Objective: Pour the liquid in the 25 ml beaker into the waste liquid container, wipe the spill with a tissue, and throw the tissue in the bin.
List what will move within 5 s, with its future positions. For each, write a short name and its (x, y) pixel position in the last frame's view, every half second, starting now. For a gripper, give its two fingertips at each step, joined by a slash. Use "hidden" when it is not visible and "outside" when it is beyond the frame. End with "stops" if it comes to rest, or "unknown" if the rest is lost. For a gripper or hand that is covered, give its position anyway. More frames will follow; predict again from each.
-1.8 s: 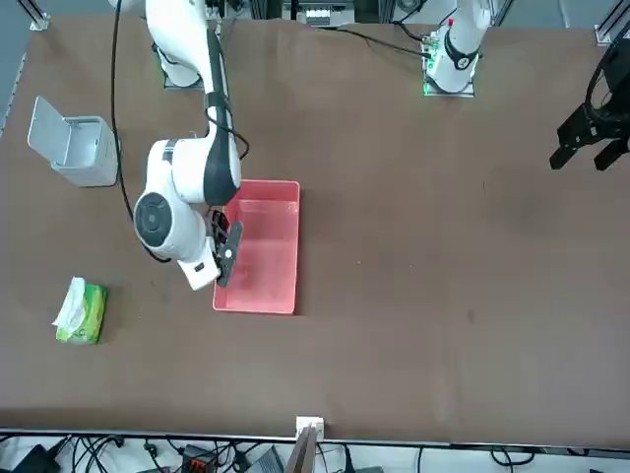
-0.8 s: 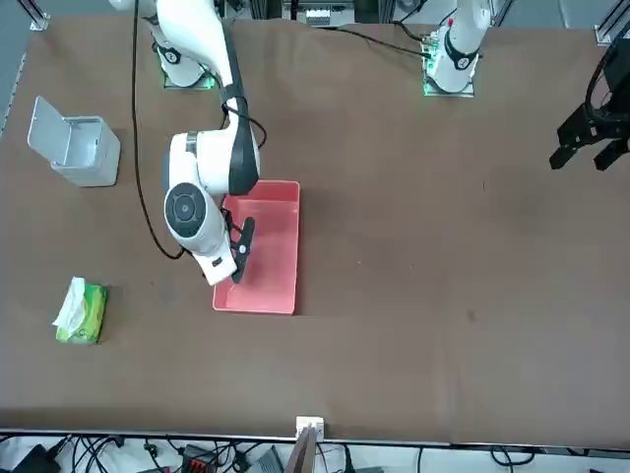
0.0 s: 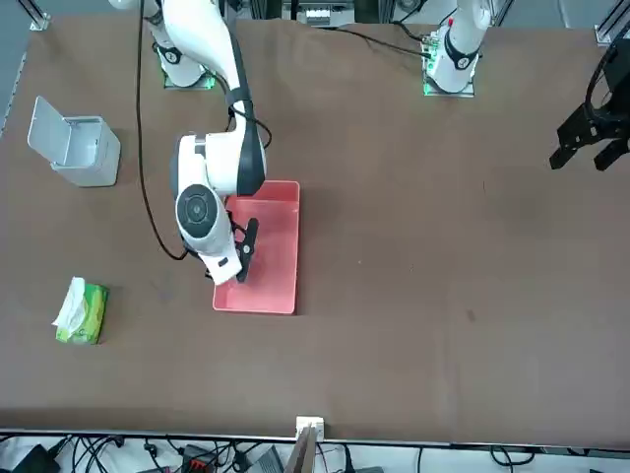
left gripper: (240, 236)/(236, 255) (243, 236)/(239, 254) (244, 236)/(241, 254) (245, 236)/(241, 254) (244, 234)/(240, 253) (222, 235)/(217, 255) (198, 235)/(193, 257) (176, 235)/(170, 259) (154, 235)/(148, 260) (149, 230)/(143, 255) (149, 227)/(144, 251)

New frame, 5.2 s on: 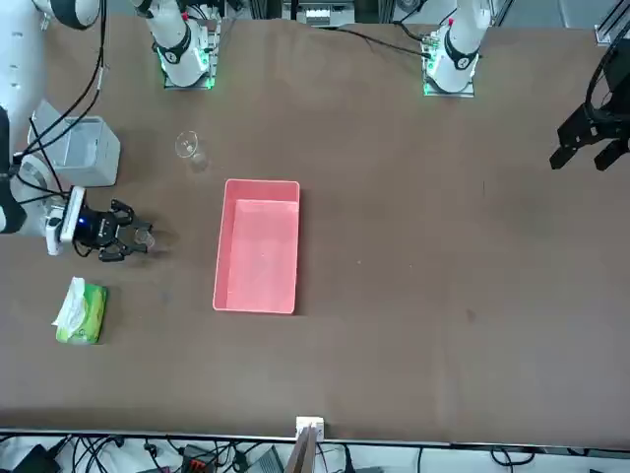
small glass beaker: (144, 239) (148, 247) (151, 252) (152, 254) stops
left gripper: (152, 227)/(148, 249) (156, 236)/(152, 257) (159, 240)/(155, 262) (159, 242)/(156, 264) (162, 243)/(159, 267) (158, 238)/(152, 271) (142, 232)/(136, 265) (127, 225)/(119, 258) (109, 221)/(99, 254) (86, 224)/(72, 256) (63, 226)/(44, 258)

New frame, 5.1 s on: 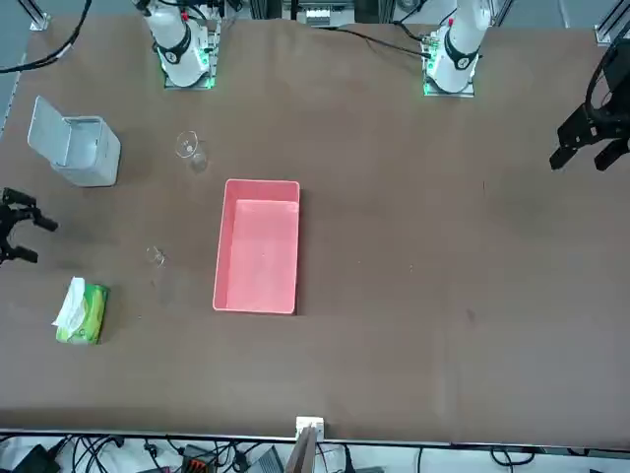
white tissue: (71, 305) (71, 305) (71, 305) (71, 305) (71, 305) (71, 305) (71, 305) (71, 306) (70, 306) (65, 303) (51, 285)
left gripper: (57, 227)/(37, 258) (58, 253)/(31, 271) (65, 278)/(38, 283) (76, 299)/(51, 298) (84, 306)/(60, 304) (89, 307)/(67, 305) (87, 309)/(75, 304) (86, 310)/(78, 305) (84, 310)/(80, 305) (76, 304)/(74, 301) (60, 285)/(58, 281)

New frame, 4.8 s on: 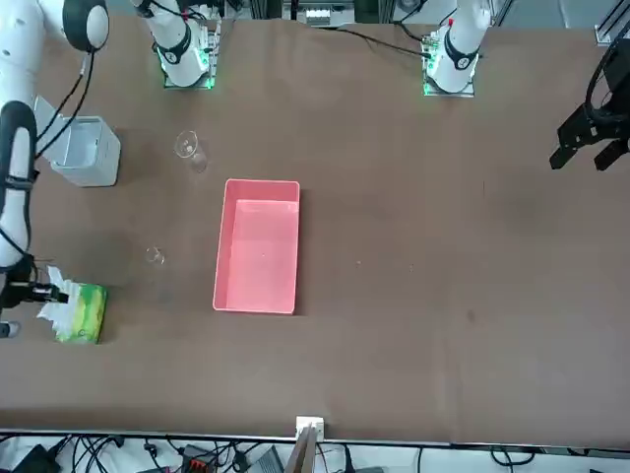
white tissue: (60, 300) (41, 270) (69, 275) (109, 282) (150, 283) (179, 277) (191, 270) (198, 266) (203, 266) stops
left gripper: (69, 300)/(67, 296) (50, 270)/(48, 266) (78, 275)/(76, 271) (118, 281)/(117, 277) (157, 282)/(157, 278) (183, 276)/(183, 272) (194, 268)/(194, 264) (201, 265)/(201, 261) (208, 266)/(208, 262) (213, 268)/(213, 264) (214, 270)/(214, 266)

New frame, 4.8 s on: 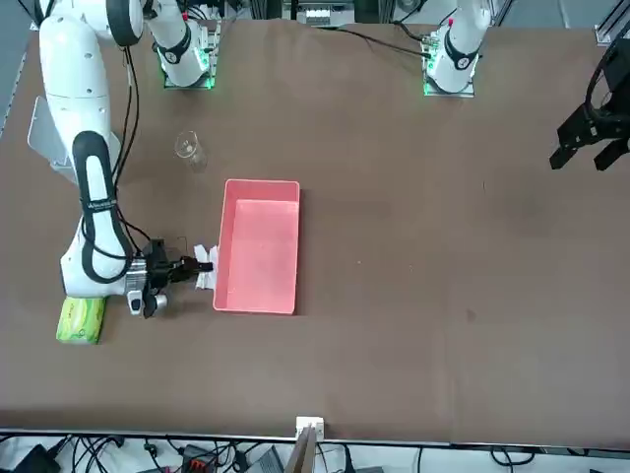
white tissue: (207, 268) (208, 268) (209, 269) (210, 269) (210, 271) (208, 276) (205, 283) (204, 290) (205, 291) (206, 289) (206, 285)
left gripper: (214, 269)/(214, 265) (215, 270)/(215, 266) (216, 271)/(216, 267) (217, 272)/(217, 269) (217, 274)/(217, 270) (214, 280)/(214, 276) (210, 290)/(210, 286) (206, 297)/(207, 293) (210, 297)/(211, 293) (213, 293)/(213, 289) (214, 286)/(214, 282)

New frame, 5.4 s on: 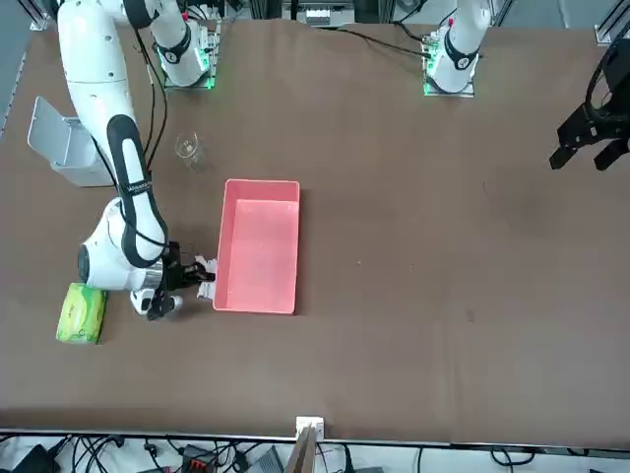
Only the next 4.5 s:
white tissue: (208, 278) (209, 270) (210, 268) (211, 266) (212, 262) (199, 259) (176, 245) (150, 233) (114, 223) (79, 191)
left gripper: (216, 279)/(216, 275) (217, 271)/(217, 267) (217, 269)/(217, 265) (218, 267)/(218, 263) (218, 264)/(218, 260) (200, 253)/(200, 249) (181, 241)/(181, 237) (155, 227)/(155, 223) (115, 210)/(115, 206) (80, 178)/(79, 174)

